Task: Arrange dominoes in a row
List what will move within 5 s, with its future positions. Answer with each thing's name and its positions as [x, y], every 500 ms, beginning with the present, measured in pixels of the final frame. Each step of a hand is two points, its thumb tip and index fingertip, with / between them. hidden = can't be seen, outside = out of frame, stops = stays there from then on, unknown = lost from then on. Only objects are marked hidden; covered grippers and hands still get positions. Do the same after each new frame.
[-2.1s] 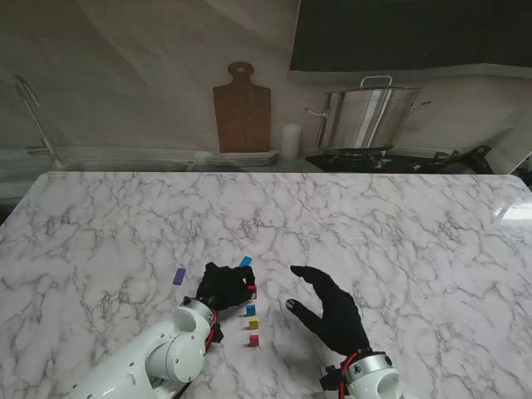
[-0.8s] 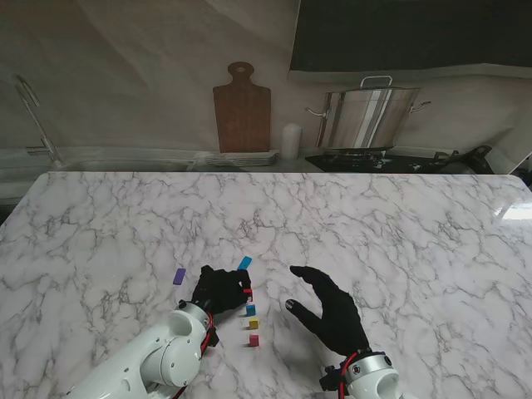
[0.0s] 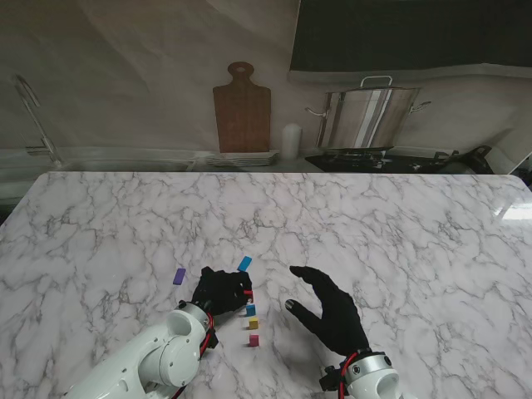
left hand: [249, 298]/[249, 289] [248, 298]/[248, 289] [247, 299]/[248, 288] [238, 298]/[240, 286] [233, 284]/[236, 272] [236, 270]/[241, 259] [242, 272]/[248, 258] [245, 274]/[249, 256] [243, 273]/[246, 259] [242, 274]/[243, 262] [239, 277]/[240, 265]

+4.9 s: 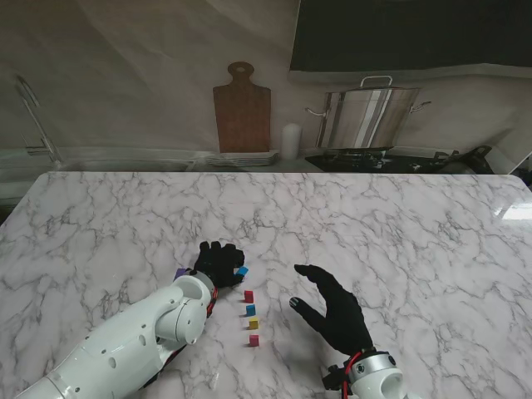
robot's left hand: [240, 265] [234, 262] [236, 265] [236, 266] [236, 272] [236, 274] [238, 275] [238, 270] stops

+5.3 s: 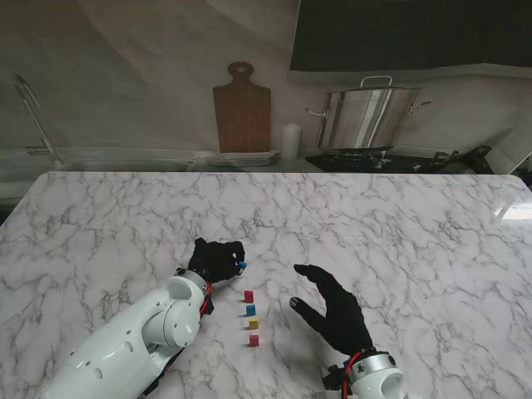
blue domino: [241, 268] [242, 269] [244, 270] [247, 275] [250, 278] stops
left hand: [241, 269]/[241, 260] [242, 271]/[242, 262] [244, 273]/[243, 264] [247, 277]/[245, 268] [250, 280]/[248, 271] stops

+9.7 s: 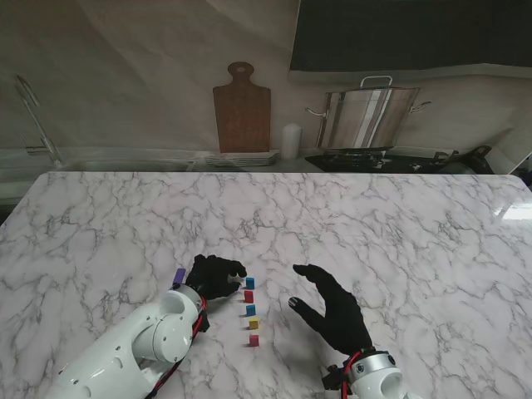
left hand: [240, 285]/[244, 275] [216, 280]/[220, 268] [187, 276]/[188, 263] [184, 279]/[179, 270] [182, 281]/[184, 272] [188, 280]/[189, 268] [187, 283]/[188, 272] stops

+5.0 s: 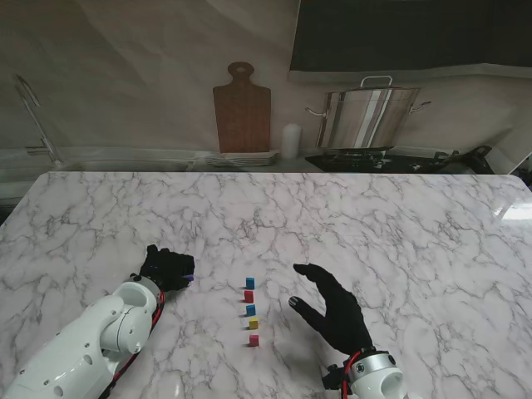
purple domino: [187, 278] [186, 278] [186, 278] [186, 279] [186, 279] [189, 277] [198, 274] [210, 270] [230, 263] [244, 262] [250, 264]
left hand: [188, 282]/[190, 273] [190, 281]/[190, 273] [190, 280]/[190, 273] [189, 282]/[189, 274] [188, 281]/[188, 274] [192, 279]/[191, 272] [198, 275]/[199, 267] [210, 271]/[210, 263] [230, 264]/[229, 256] [244, 263]/[243, 254] [250, 266]/[249, 256]

